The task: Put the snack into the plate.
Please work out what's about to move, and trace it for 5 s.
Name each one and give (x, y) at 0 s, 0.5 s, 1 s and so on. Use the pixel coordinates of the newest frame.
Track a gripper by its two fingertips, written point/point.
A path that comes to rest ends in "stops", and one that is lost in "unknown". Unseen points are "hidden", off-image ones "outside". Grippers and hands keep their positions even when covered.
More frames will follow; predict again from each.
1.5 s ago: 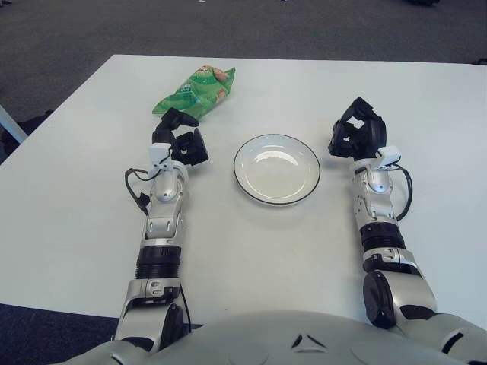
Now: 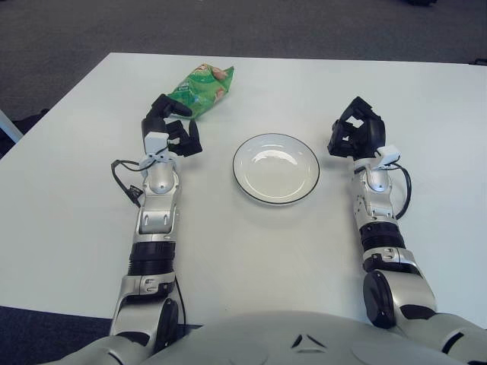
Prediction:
green chip bag: (195, 93) (195, 93) (195, 93) (195, 93) (195, 93) (195, 93) (195, 93) (196, 91) (202, 93) (208, 97) (214, 103)
left gripper: (193, 120)/(190, 113) (196, 111)/(192, 101) (199, 102)/(193, 88) (205, 98)/(196, 80) (207, 99)/(195, 71) (206, 102)/(192, 63) (207, 105)/(193, 61) (210, 113)/(200, 70) (215, 122)/(214, 85) (214, 135)/(222, 100) (209, 150)/(224, 116)

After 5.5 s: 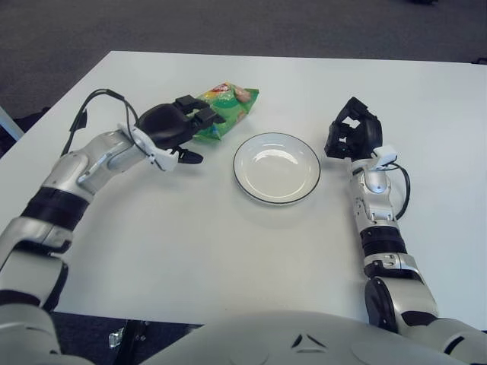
left gripper: (202, 159)/(224, 121) (200, 168)/(225, 130) (203, 154)/(220, 113) (206, 140)/(216, 96) (209, 138)/(217, 93) (212, 143)/(221, 98) (218, 145)/(227, 101) (225, 147)/(233, 102) (221, 144)/(229, 101) (214, 140)/(222, 100) (207, 136)/(216, 98)

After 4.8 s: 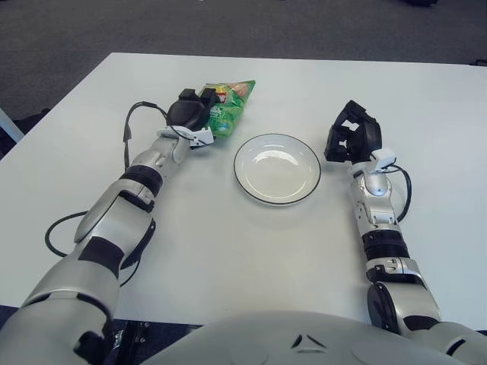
green chip bag: (218, 107) (213, 105) (213, 101) (229, 97) (244, 104) (263, 118) (273, 139) (276, 151) (275, 156) (275, 158) (276, 161)
left gripper: (210, 138)/(218, 100) (203, 133)/(213, 95) (200, 128)/(212, 89) (208, 129)/(226, 85) (217, 137)/(241, 91) (232, 147)/(262, 107) (243, 158)/(275, 128) (247, 165)/(280, 140) (248, 168)/(282, 148) (248, 171)/(283, 154) (244, 180)/(285, 160)

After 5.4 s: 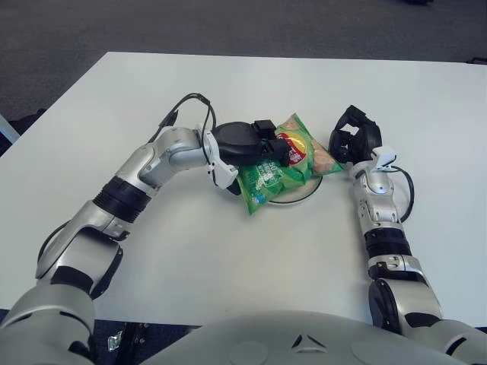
left gripper: (238, 192)/(287, 163) (234, 199)/(298, 164) (232, 199)/(299, 153) (224, 191)/(293, 134) (213, 178)/(280, 111) (203, 162)/(262, 87) (199, 143)/(239, 71) (198, 125)/(219, 76) (183, 105)/(195, 89) (187, 120)/(191, 103) (183, 125)/(183, 111)

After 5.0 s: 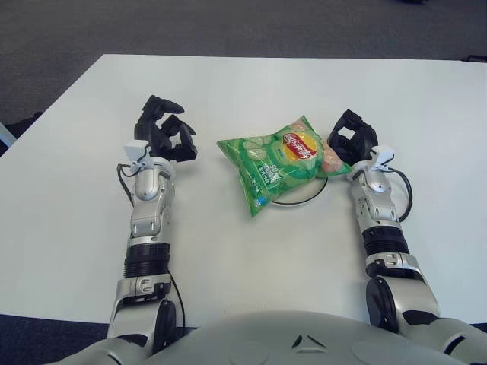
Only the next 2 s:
left gripper: (183, 125)/(183, 111) (189, 127)/(193, 116) (192, 131)/(194, 120) (195, 133)/(197, 124) (196, 134)/(198, 125)

